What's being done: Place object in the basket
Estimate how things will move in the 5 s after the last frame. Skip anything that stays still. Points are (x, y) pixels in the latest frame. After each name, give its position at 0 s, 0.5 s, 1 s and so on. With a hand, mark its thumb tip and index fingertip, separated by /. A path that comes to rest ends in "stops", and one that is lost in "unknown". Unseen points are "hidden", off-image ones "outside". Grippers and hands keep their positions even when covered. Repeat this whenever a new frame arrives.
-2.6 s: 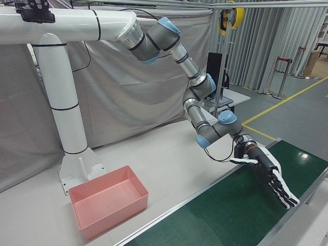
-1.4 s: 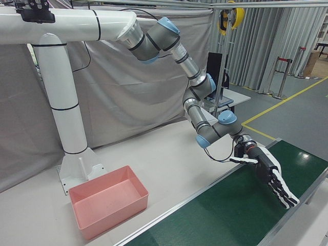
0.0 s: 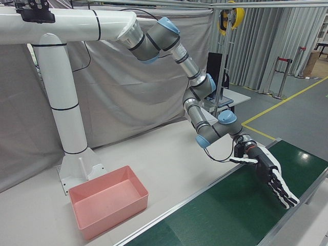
yellow-capped drink bottle: hidden hidden hidden hidden hidden hidden hidden (171, 245) (175, 245) (182, 245) (189, 245)

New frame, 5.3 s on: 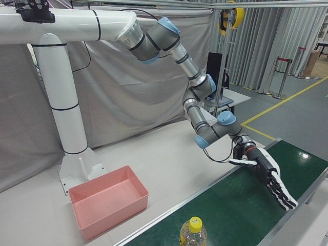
yellow-capped drink bottle: (192, 244) (198, 240) (203, 236) (209, 232) (214, 228) (219, 224) (222, 221) (220, 219) (210, 207) (187, 187) (164, 166)
five-fingered robot hand: (229, 161)/(297, 204) (221, 168)/(292, 216) (214, 175)/(286, 227) (207, 182)/(281, 239) (203, 187)/(272, 242) (199, 192)/(264, 244) (195, 196)/(249, 245) (191, 201)/(224, 243) (190, 205)/(210, 216) (169, 186)/(185, 196) (148, 167)/(161, 177)

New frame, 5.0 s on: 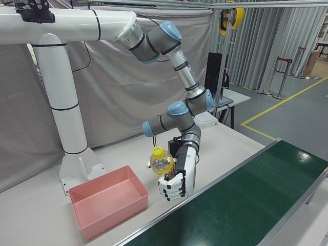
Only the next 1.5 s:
yellow-capped drink bottle: (164, 166) (137, 166) (110, 167) (108, 171)
five-fingered robot hand: (148, 167)/(161, 177) (128, 162)/(131, 177) (108, 157)/(101, 177) (99, 161)/(99, 180)

